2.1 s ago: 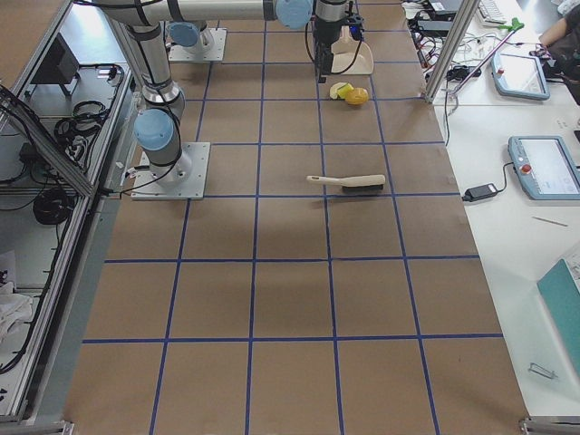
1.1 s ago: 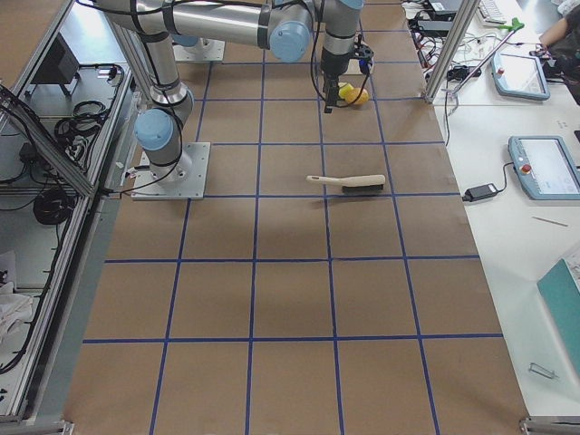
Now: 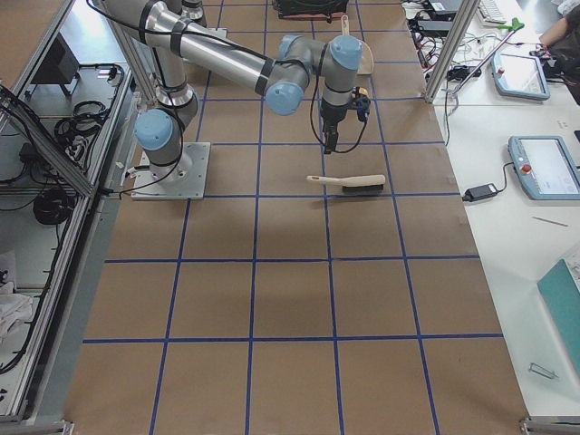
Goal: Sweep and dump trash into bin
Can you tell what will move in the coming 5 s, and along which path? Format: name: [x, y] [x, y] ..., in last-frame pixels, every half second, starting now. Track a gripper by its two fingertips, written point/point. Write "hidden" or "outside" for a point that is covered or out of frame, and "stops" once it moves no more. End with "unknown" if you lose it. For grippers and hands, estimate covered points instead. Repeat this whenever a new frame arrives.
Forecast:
beige hand brush with black bristles: [350, 182] [350, 182] [350, 182] [350, 182] [350, 182] [350, 182] [351, 180] [358, 170] [356, 148] [354, 128] [349, 117]
robot's left gripper: [345, 18]/[330, 26] [353, 24]/[335, 28] [355, 26]/[336, 27] [353, 31]/[334, 31] [353, 30]/[335, 32] [352, 32]/[339, 33] stops
robot's right gripper: [326, 138]/[328, 158] [325, 154]/[328, 174] [323, 171]/[325, 192] [324, 177]/[326, 195] [324, 175]/[326, 192] [324, 179]/[326, 190] [325, 182]/[326, 188] [332, 172]/[333, 178] [332, 142]/[333, 148] [327, 120]/[327, 125] [323, 103]/[322, 108]

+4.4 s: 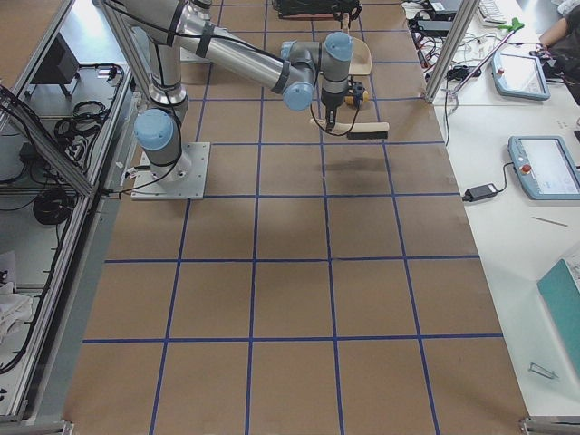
beige hand brush with black bristles: [355, 130] [350, 119] [345, 108] [342, 102] [340, 98] [339, 95] [338, 88] [336, 82] [335, 75] [333, 69] [331, 63]
orange-yellow lump: [357, 95] [357, 95] [357, 94] [357, 93] [358, 91] [358, 89] [358, 84] [359, 79] [359, 74] [360, 69] [361, 64]
yellow sponge piece: hidden hidden [345, 90] [345, 89] [345, 87] [344, 85] [344, 79] [344, 73] [344, 68] [344, 63] [344, 59]
pale yellow curved peel: hidden hidden [336, 90] [336, 89] [336, 88] [336, 86] [337, 79] [337, 73] [337, 67] [337, 62] [336, 58]
robot's right gripper: [328, 123]/[328, 128] [324, 105]/[323, 110] [319, 100]/[319, 105] [318, 97]/[318, 102] [317, 96]/[317, 100] [316, 93]/[316, 97] [315, 85]/[314, 90] [313, 76]/[312, 80] [313, 70]/[312, 74] [314, 61]/[312, 65] [311, 51]/[309, 56]

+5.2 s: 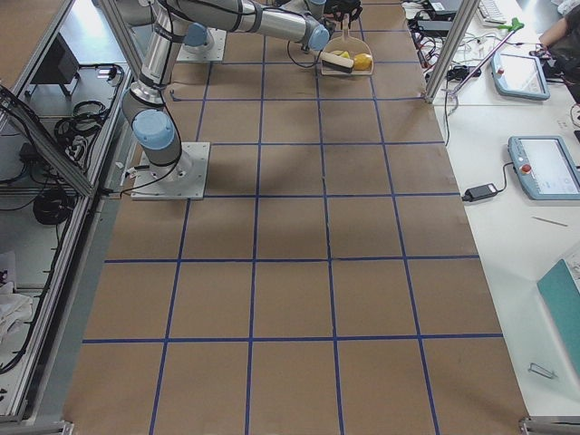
beige hand brush with black bristles: [330, 60] [334, 57] [337, 56] [344, 63] [356, 78] [367, 93] [368, 129] [369, 161] [362, 168] [360, 175] [358, 181]
robot's left gripper: [349, 30]/[342, 31] [349, 31]/[342, 31] [348, 31]/[342, 32] [349, 32]/[342, 32] [349, 29]/[342, 30] [346, 18]/[339, 19] outside outside outside outside outside
robot's right gripper: [309, 49]/[307, 54] [310, 48]/[308, 52] [314, 50]/[313, 54] [322, 53]/[321, 57] [332, 66]/[332, 71] [341, 88]/[342, 93] [346, 124]/[347, 130] [343, 154]/[343, 160] [336, 165]/[336, 171] [334, 173]/[334, 179] [332, 177]/[333, 183]

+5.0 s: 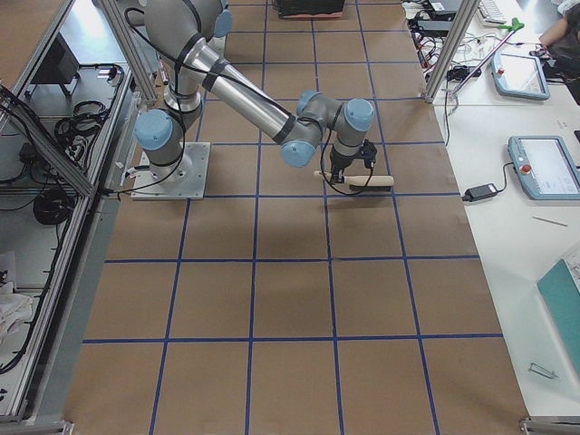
beige dustpan: hidden hidden hidden hidden hidden [333, 1] [337, 16] [342, 35] [345, 50] stops
robot's left gripper: outside outside outside outside outside outside outside [351, 19]/[344, 18] [351, 25]/[344, 25] stops
robot's right gripper: [332, 177]/[333, 183] [329, 178]/[329, 184] [329, 178]/[329, 184] [328, 178]/[328, 186] [332, 173]/[332, 188] [341, 152]/[343, 174] [337, 122]/[340, 142] [332, 91]/[335, 110] [324, 71]/[327, 90] [315, 61]/[319, 79] [312, 59]/[316, 78]

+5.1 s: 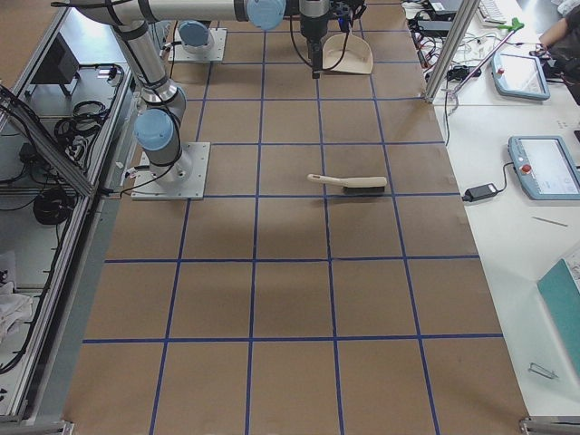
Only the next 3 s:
robot's left gripper: [351, 29]/[345, 28] [350, 30]/[343, 30] [353, 29]/[338, 28] [350, 13]/[334, 14] outside outside outside

